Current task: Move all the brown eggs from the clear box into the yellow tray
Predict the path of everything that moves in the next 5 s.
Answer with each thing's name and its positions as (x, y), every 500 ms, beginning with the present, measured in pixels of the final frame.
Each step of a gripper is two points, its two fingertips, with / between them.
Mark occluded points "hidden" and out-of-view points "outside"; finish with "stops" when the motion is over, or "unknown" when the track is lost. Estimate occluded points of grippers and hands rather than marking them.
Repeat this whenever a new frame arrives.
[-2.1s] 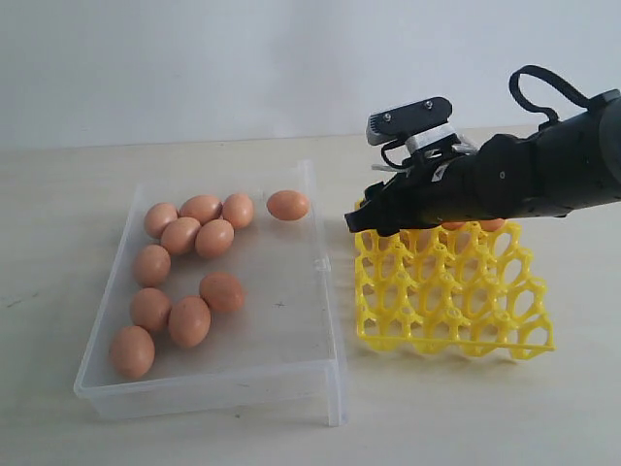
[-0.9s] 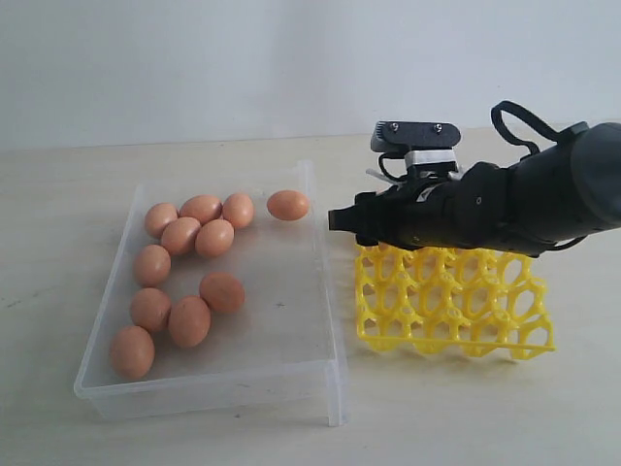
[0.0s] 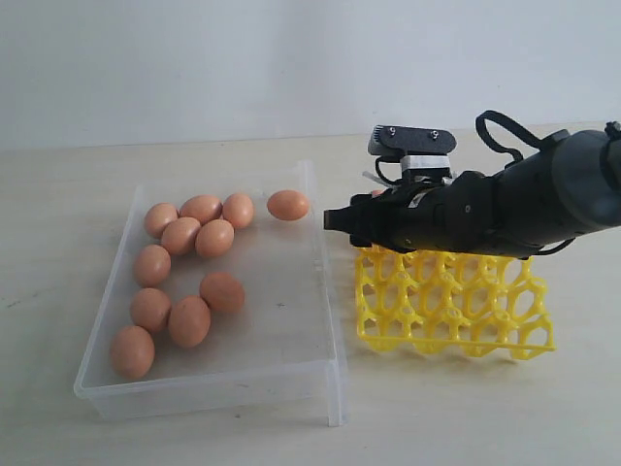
brown egg: (221, 292) (221, 292) (221, 292) (221, 292) (221, 292) (221, 292) (223, 292) (226, 288) (260, 165) (383, 140) (412, 174)
brown egg: (189, 321) (189, 321) (189, 321) (189, 321) (189, 321) (189, 321) (175, 328) (173, 327) stops
robot's right gripper: (348, 223)/(391, 224) (344, 224)/(392, 224) (342, 198)/(389, 191) (251, 167)/(259, 160) (212, 288)/(249, 250) (179, 297)/(219, 264) (192, 298)/(227, 264) (208, 299)/(237, 271) (202, 229)/(235, 207) (392, 143)/(432, 130) (391, 191)/(428, 178)

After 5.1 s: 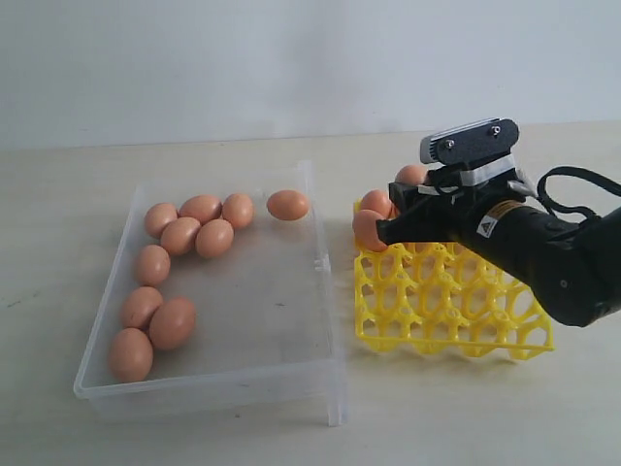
brown egg: (412, 183) (413, 198) (413, 214) (413, 226) (413, 231) stops
brown egg: (173, 323) (173, 323) (173, 323) (173, 323) (173, 323) (173, 323) (171, 324) (171, 325) (177, 325) (250, 205) (407, 172)
robot's right gripper: (391, 193)/(428, 180) (399, 215)/(437, 201) (393, 229)/(429, 215) (389, 232)/(433, 212) (408, 27)/(410, 26) (211, 210)/(259, 215) (147, 284)/(204, 308) (144, 305)/(198, 326) (158, 315)/(201, 329) (215, 186)/(258, 189) (399, 171)/(442, 167)

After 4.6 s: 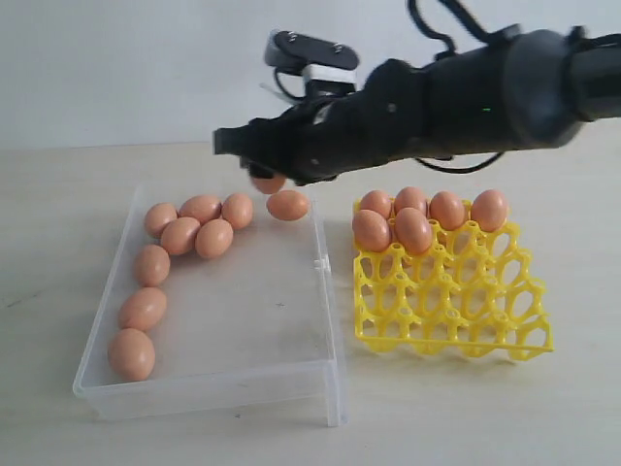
brown egg: (268, 175) (441, 172) (465, 198) (458, 219) (455, 226) (457, 231) (457, 232) (457, 232) (457, 232) (457, 232) hidden
robot's right gripper: (251, 153)/(293, 156) (420, 180)/(463, 177) (440, 201)/(481, 200) (436, 221)/(476, 221) (440, 225)/(481, 222) (445, 183)/(496, 173) (325, 55)/(325, 55) (199, 207)/(256, 216) (180, 208)/(233, 228) (198, 230)/(245, 246) (194, 228)/(229, 240)

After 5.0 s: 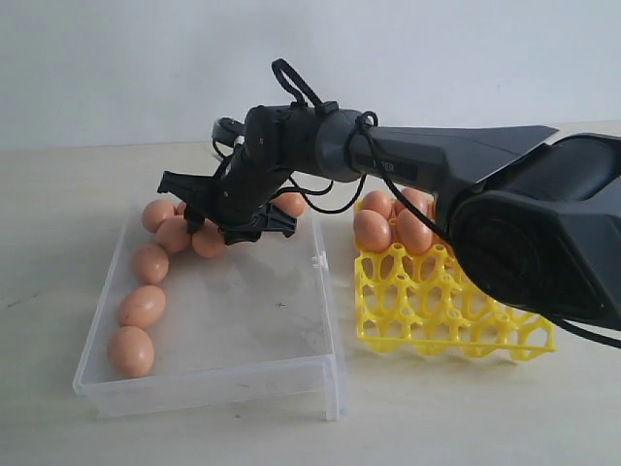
brown egg: (211, 238) (225, 215) (325, 177) (425, 139) (497, 142) (509, 180) (509, 208) (504, 220) hidden (498, 238) (498, 238)
robot's right gripper: (194, 228)/(229, 240) (206, 208)/(244, 209) (260, 100)/(301, 99) (406, 107)/(451, 96) (480, 147)/(526, 135) (490, 192)/(533, 180) (491, 222)/(532, 210) (481, 234)/(520, 218) (488, 209)/(540, 182) (456, 41)/(456, 41) (239, 188)/(251, 182)

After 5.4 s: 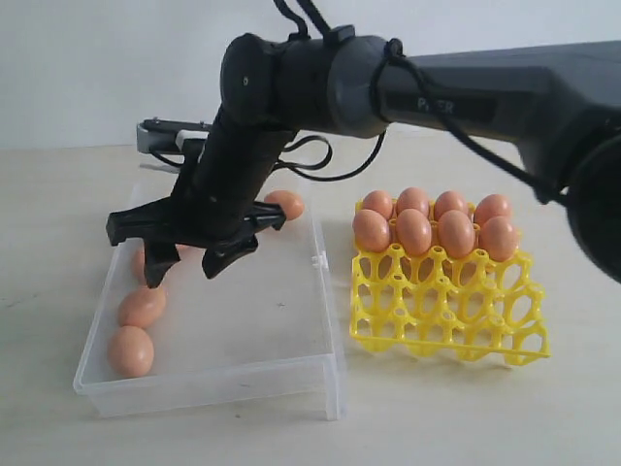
brown egg: (142, 307) (142, 307) (142, 307) (161, 297) (180, 287) hidden hidden (367, 188) (387, 220) (384, 241) (381, 249)
robot's right gripper: (151, 281)/(207, 274) (127, 272)/(188, 286) (120, 289)/(179, 305) (123, 294)/(170, 307) (147, 285)/(193, 287) (185, 234)/(226, 223) (256, 182)/(295, 168) (361, 198)/(399, 183) (366, 230)/(403, 214) (363, 243)/(399, 225) (354, 244)/(399, 221)

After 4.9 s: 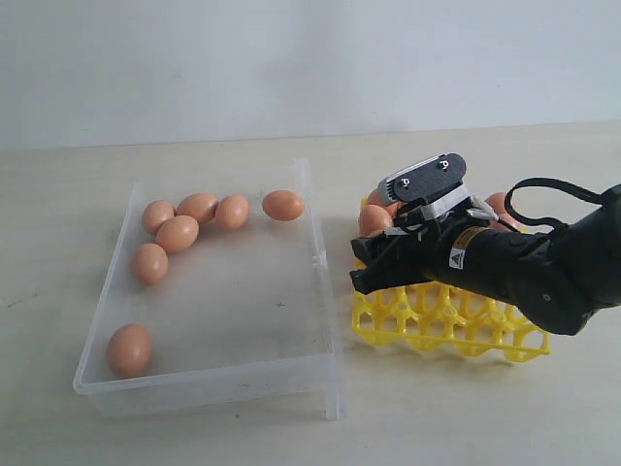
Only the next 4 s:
brown egg: (149, 263) (149, 263) (149, 263) (149, 263) (149, 263) (155, 263) (180, 263) (209, 265) (244, 277)
robot's right gripper: (355, 247)/(397, 226) (372, 141)/(376, 138) (189, 197)/(201, 193) (120, 244)/(179, 240) (133, 257)/(186, 251) (128, 253)/(181, 249) (127, 265)/(167, 263) (197, 268)/(235, 253) (227, 287)/(262, 268)

